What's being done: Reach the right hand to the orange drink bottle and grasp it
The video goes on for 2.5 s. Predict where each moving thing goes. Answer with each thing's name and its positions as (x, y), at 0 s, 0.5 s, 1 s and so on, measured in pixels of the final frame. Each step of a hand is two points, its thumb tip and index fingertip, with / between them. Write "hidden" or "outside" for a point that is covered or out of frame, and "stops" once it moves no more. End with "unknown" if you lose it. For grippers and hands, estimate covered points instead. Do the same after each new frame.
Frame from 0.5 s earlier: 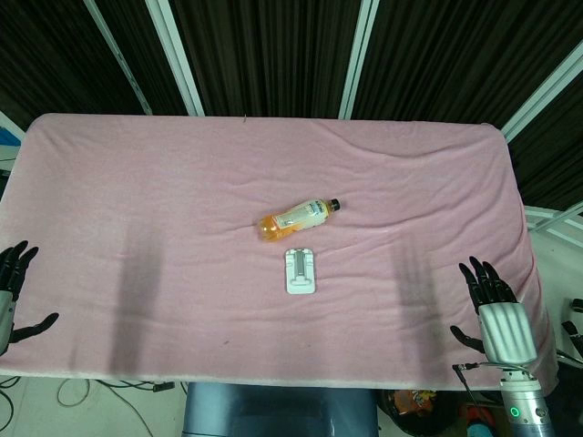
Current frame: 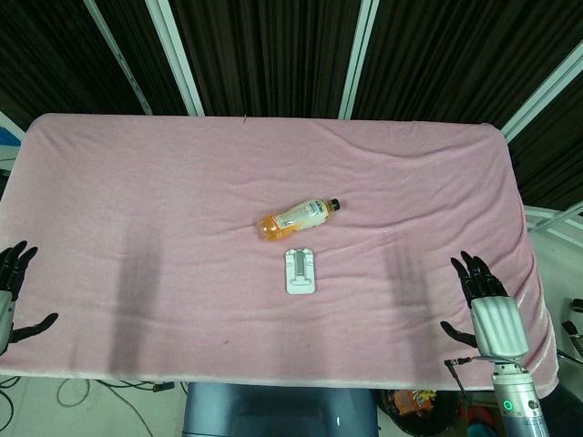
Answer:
right hand: (442, 323)/(452, 259) (364, 285)/(355, 225) (316, 258)/(296, 205) (300, 245)/(280, 202) (294, 242)/(279, 211) (285, 241)/(275, 216)

